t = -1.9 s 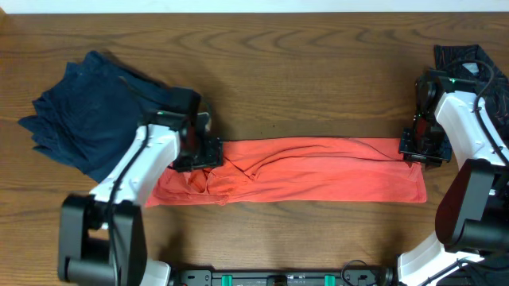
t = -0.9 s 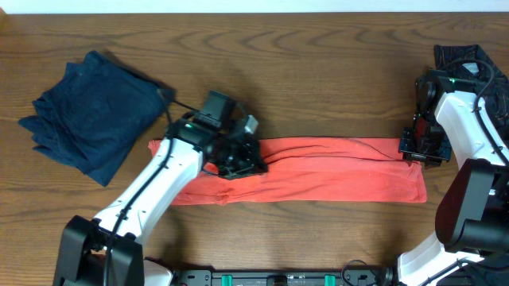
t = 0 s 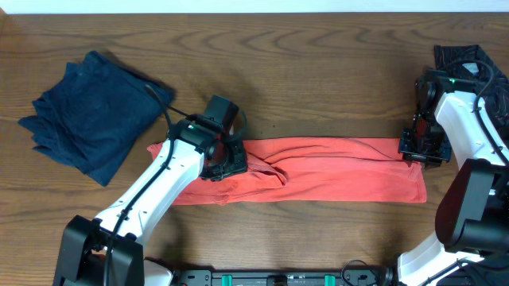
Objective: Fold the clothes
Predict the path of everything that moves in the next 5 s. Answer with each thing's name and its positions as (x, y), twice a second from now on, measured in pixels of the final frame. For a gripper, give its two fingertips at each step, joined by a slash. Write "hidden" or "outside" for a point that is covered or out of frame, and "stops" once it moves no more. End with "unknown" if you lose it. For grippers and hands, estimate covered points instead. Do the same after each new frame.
red t-shirt: (288, 171) (288, 171) (288, 171) (288, 171) (288, 171) (295, 169) (267, 171) (262, 171) stops
robot's left gripper: (232, 171)/(245, 167) (257, 164)/(265, 162) (268, 168)/(276, 167) (209, 171)/(225, 165) (201, 173)/(217, 166) (188, 176)/(204, 169) (187, 176)/(203, 169) (187, 177)/(203, 169) (187, 177)/(203, 169) (180, 179)/(203, 170) (173, 179)/(202, 169)
robot's right gripper: (411, 165)/(424, 168) (411, 166)/(424, 168) (409, 164)/(426, 167) (404, 163)/(430, 171) (403, 169)/(404, 169) (420, 154)/(420, 154) (340, 151)/(340, 151) (296, 162)/(299, 161) (281, 165)/(290, 163) (304, 154)/(315, 152) (278, 173)/(288, 170)

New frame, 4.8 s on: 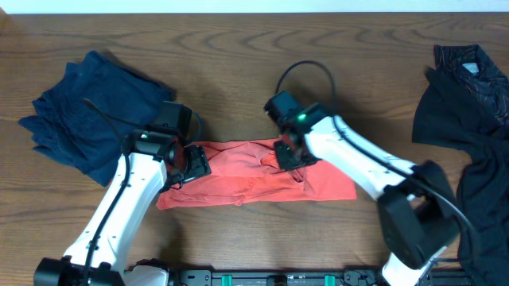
red t-shirt: (259, 171) (259, 171) (259, 171) (249, 174) (242, 175) (251, 173) (270, 173) (277, 172) (277, 172) (277, 172) (283, 171)
robot's left gripper: (174, 179)/(203, 169) (163, 176)/(191, 165) (167, 180)/(194, 171) (184, 179)/(186, 179) (150, 165)/(151, 165) (230, 152)/(231, 152) (285, 153)/(287, 154) (296, 154)/(305, 155) (273, 152)/(283, 153) (237, 137)/(250, 137) (241, 173)/(250, 173)
robot's right gripper: (287, 164)/(297, 161) (276, 173)/(287, 171) (276, 174)/(287, 171) (282, 170)/(292, 168) (351, 137)/(365, 138) (368, 139)/(382, 141) (369, 141)/(383, 143) (355, 145)/(368, 147) (341, 151)/(353, 151) (286, 166)/(297, 162) (313, 200)/(326, 199)

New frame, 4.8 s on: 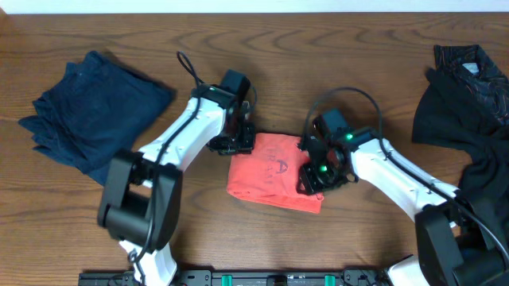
red t-shirt: (277, 172) (292, 170) (307, 169) (309, 169) (315, 178) (226, 115) (122, 81) (97, 95) (94, 101) stops
robot's left gripper: (239, 153)/(251, 153) (244, 205)/(255, 205) (256, 132)/(285, 135) (279, 136)/(303, 143) (310, 161)/(311, 161) (208, 68)/(209, 68) (93, 68)/(95, 67) (51, 87)/(76, 67) (65, 80)/(91, 63) (165, 128)/(204, 124) (148, 137)/(192, 137)
robot's right gripper: (298, 190)/(310, 188) (333, 172)/(346, 173) (349, 129)/(367, 130) (359, 139)/(389, 140) (361, 141)/(391, 142) (361, 144)/(391, 145) (361, 144)/(391, 145) (361, 143)/(391, 144) (357, 132)/(391, 133) (340, 117)/(381, 119) (379, 122)/(429, 127)

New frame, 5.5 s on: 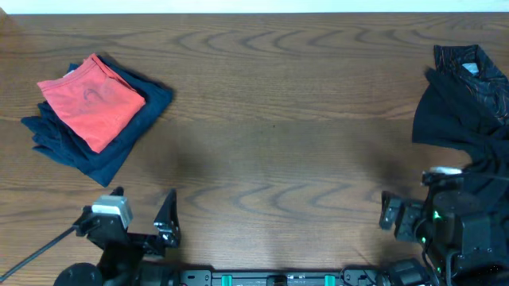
robot's left gripper: (125, 187)/(174, 191) (132, 207)/(178, 209) (133, 215)/(179, 217) (133, 215)/(179, 217) (133, 215)/(179, 217) (133, 215)/(179, 217) (129, 209)/(175, 208) (129, 173)/(169, 165) (127, 167)/(167, 159) stops
robot's right gripper: (384, 194)/(433, 200) (385, 195)/(433, 202) (397, 181)/(443, 189) (378, 156)/(420, 160) stops

